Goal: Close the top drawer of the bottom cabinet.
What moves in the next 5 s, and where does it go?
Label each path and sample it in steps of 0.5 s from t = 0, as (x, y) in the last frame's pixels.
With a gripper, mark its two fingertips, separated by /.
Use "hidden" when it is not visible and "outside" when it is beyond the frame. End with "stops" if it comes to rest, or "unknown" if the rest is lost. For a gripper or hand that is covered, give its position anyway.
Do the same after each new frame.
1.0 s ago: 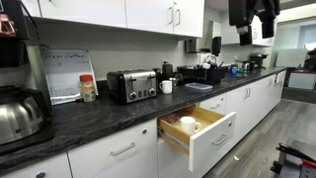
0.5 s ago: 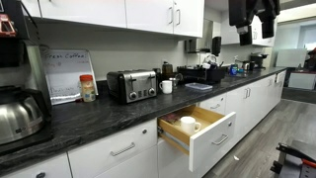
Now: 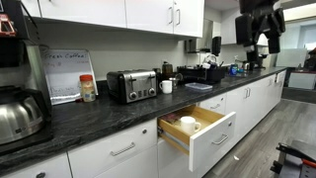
white-fronted wooden drawer: (198, 133) (198, 133) (198, 133) (198, 133) (198, 133) (198, 133) (198, 133) (198, 133) (198, 133) (196, 132) (191, 130)
white mug: (189, 126) (189, 126) (189, 126) (189, 126) (189, 126) (189, 126) (189, 126) (189, 126) (189, 126) (187, 124) (182, 122)
gripper: (272, 53)/(253, 61) (262, 78)/(245, 84) (248, 87)/(232, 90) (246, 85)/(231, 88) (243, 91)/(227, 94) (240, 109)/(226, 112) (242, 126)/(231, 131) (240, 136)/(231, 144) (232, 133)/(222, 139) (223, 129)/(214, 135) (216, 127)/(207, 133)

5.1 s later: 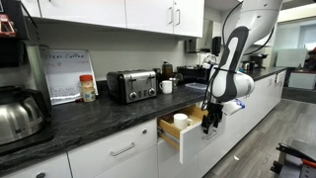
white-fronted wooden drawer: (190, 130) (186, 127) (185, 127) (178, 122) (174, 120) stops
gripper: (215, 127)/(206, 132) (209, 123)/(200, 129) (208, 123)/(200, 129) (196, 119)/(189, 126) (190, 117)/(183, 123) (190, 117)/(183, 123) (191, 118)/(184, 124) (194, 113)/(187, 119) (193, 99)/(186, 105) (187, 88)/(179, 91) (194, 82)/(186, 84)

